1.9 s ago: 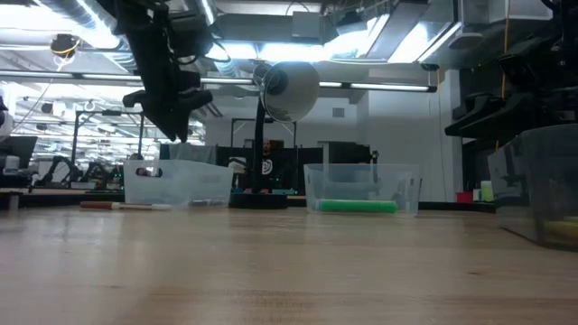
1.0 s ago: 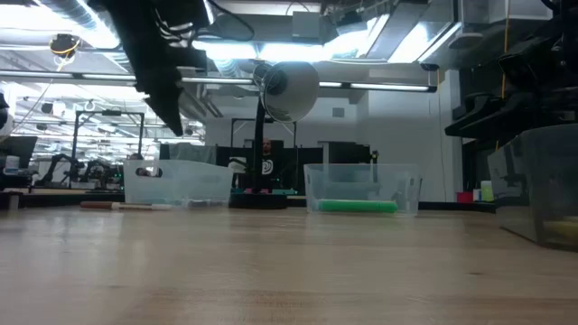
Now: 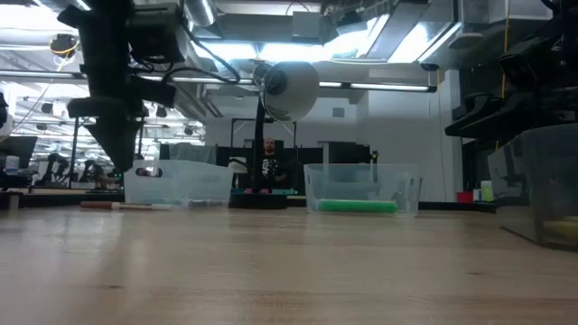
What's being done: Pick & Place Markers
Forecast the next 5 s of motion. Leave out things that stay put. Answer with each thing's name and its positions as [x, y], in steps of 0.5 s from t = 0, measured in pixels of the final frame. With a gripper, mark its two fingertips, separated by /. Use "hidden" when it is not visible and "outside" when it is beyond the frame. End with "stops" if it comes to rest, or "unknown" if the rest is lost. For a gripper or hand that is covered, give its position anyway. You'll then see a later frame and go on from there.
brown-capped white marker: [126, 206] [126, 206] [126, 206] [126, 206] [126, 206] [126, 206] [125, 206] [122, 206] [130, 199] [177, 160] [225, 121]
robot's left gripper: [129, 168]/[124, 171] [127, 181]/[130, 184] [126, 182]/[129, 185] [126, 195]/[127, 200] [127, 195]/[128, 202] [120, 187]/[123, 193] [114, 207]/[118, 212] [112, 211]/[116, 214] [112, 214]/[113, 214] [146, 206]/[146, 205] [222, 146]/[222, 145]

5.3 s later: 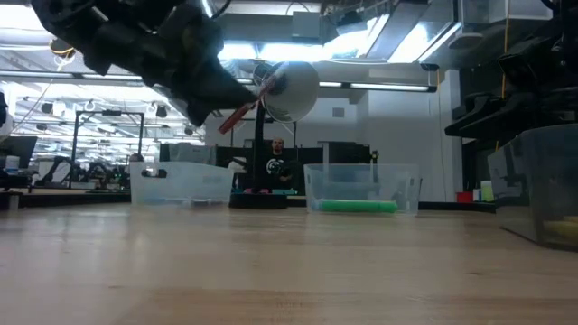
brown-capped white marker: [254, 97] [262, 77] [269, 58] [265, 52] [250, 64] [235, 76] [212, 113] [201, 136] [195, 138] [193, 160] [195, 200]
robot's left gripper: [253, 107]/[253, 105] [267, 85]/[268, 83] [272, 61]/[273, 59] [269, 52]/[270, 51] [254, 70]/[255, 68] [236, 81]/[238, 81] [212, 114]/[214, 114] [201, 138]/[203, 138] [195, 139]/[196, 139] [185, 140]/[191, 140] [188, 137]/[195, 137]

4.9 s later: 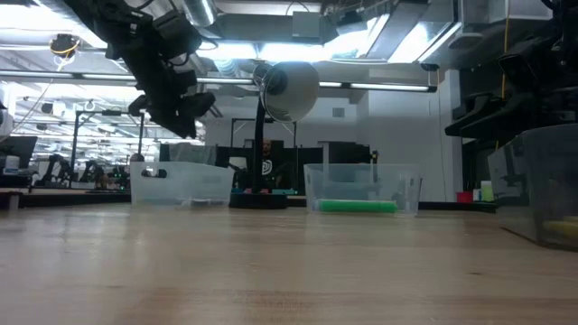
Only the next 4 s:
robot's left gripper: [186, 137]/[194, 137] [207, 135]/[213, 135] [234, 127]/[235, 126] [195, 129]/[194, 127] [177, 122]/[175, 120] [157, 99]/[152, 95] [149, 92]/[141, 88] [149, 93]/[142, 91] [150, 103]/[142, 100]

